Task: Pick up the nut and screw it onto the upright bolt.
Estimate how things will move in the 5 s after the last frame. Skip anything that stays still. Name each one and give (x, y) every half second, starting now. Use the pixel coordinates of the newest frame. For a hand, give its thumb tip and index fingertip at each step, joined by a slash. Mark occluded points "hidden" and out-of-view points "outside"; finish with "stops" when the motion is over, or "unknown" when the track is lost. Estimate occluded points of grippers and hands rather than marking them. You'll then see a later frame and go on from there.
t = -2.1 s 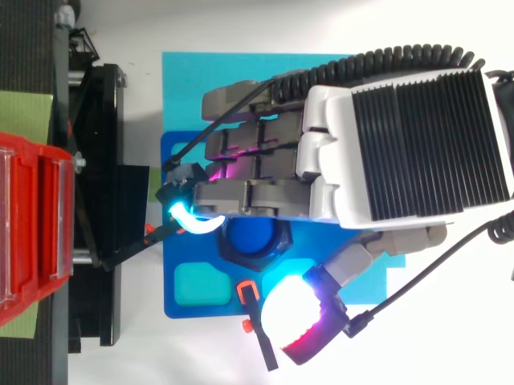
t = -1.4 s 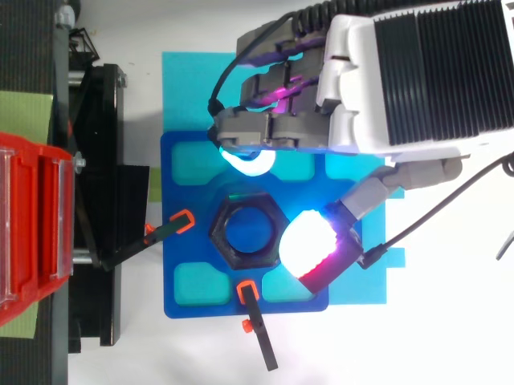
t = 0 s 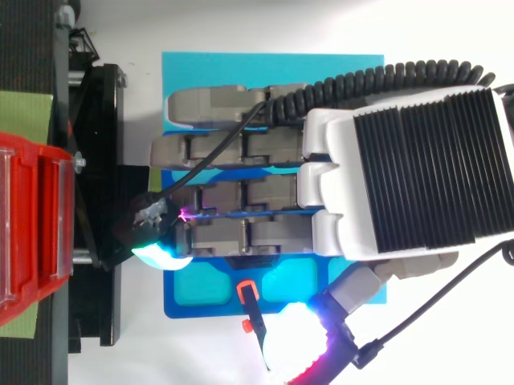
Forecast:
five-fingered robot hand: (277, 365)/(150, 250) (285, 340)/(169, 234) (292, 312)/(192, 213) (301, 270)/(235, 173) (301, 276)/(236, 174) (295, 314)/(211, 203) (289, 350)/(189, 229) (291, 333)/(199, 216) (297, 295)/(233, 190) (301, 263)/(261, 167) (289, 289)/(210, 177)

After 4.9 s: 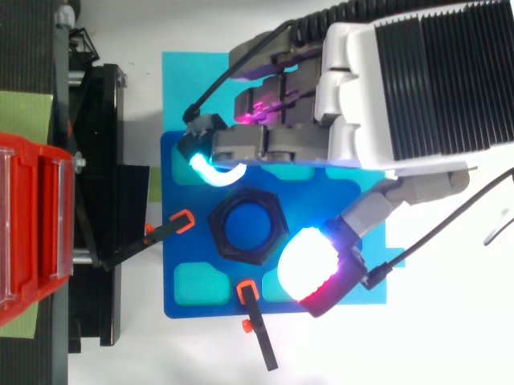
five-fingered robot hand: (292, 284)/(214, 172) (279, 309)/(194, 200) (273, 323)/(187, 215) (280, 304)/(210, 199) (286, 281)/(219, 176) (290, 261)/(217, 152) (276, 301)/(185, 191) (273, 315)/(188, 208) (282, 292)/(213, 188) (292, 262)/(242, 161) (303, 232)/(271, 134)

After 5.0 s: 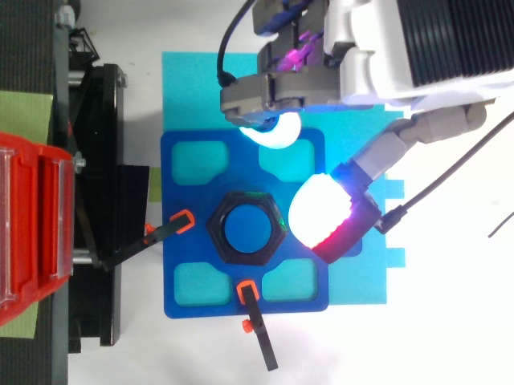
five-fingered robot hand: (303, 232)/(271, 134) (291, 271)/(221, 171) (279, 310)/(172, 209) (283, 314)/(176, 217) (287, 299)/(199, 204) (300, 259)/(250, 170) (292, 279)/(229, 185) (285, 299)/(208, 200) (283, 305)/(204, 204) (289, 292)/(225, 192) (300, 266)/(237, 171)

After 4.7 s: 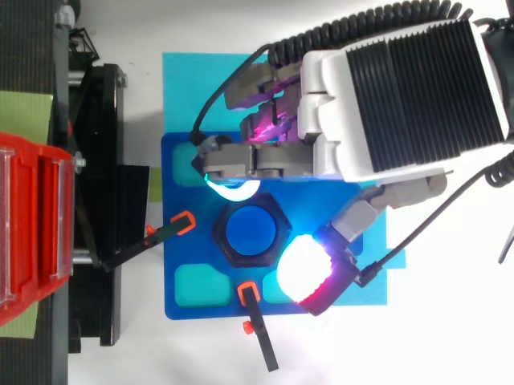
five-fingered robot hand: (291, 287)/(233, 188) (307, 253)/(239, 160) (308, 257)/(223, 167) (295, 297)/(191, 206) (296, 299)/(186, 212) (298, 297)/(188, 211) (302, 284)/(217, 198) (309, 254)/(259, 163) (303, 244)/(239, 148) (285, 283)/(187, 187) (282, 298)/(182, 205)

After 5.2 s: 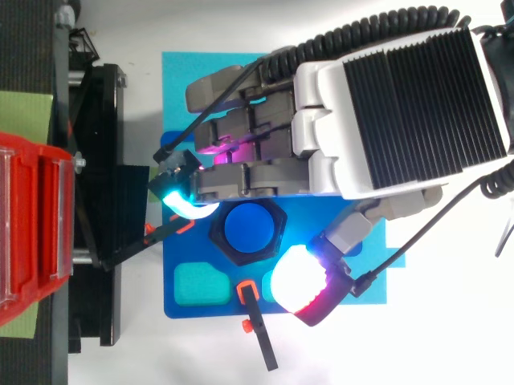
five-fingered robot hand: (284, 298)/(185, 205) (287, 293)/(195, 202) (290, 287)/(216, 195) (295, 268)/(251, 176) (306, 232)/(255, 140) (293, 250)/(188, 151) (282, 303)/(157, 205) (284, 307)/(162, 211) (287, 310)/(167, 217) (291, 298)/(184, 208) (295, 282)/(210, 192)

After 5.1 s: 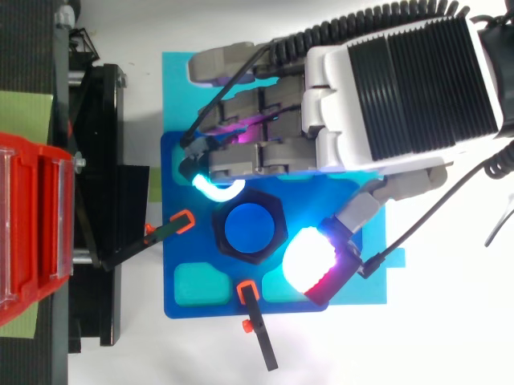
five-fingered robot hand: (296, 278)/(216, 188) (306, 246)/(265, 164) (300, 253)/(225, 161) (291, 274)/(173, 170) (285, 302)/(165, 199) (291, 297)/(178, 198) (294, 293)/(195, 197) (300, 261)/(236, 171) (305, 230)/(277, 144) (299, 237)/(210, 135) (284, 286)/(173, 190)

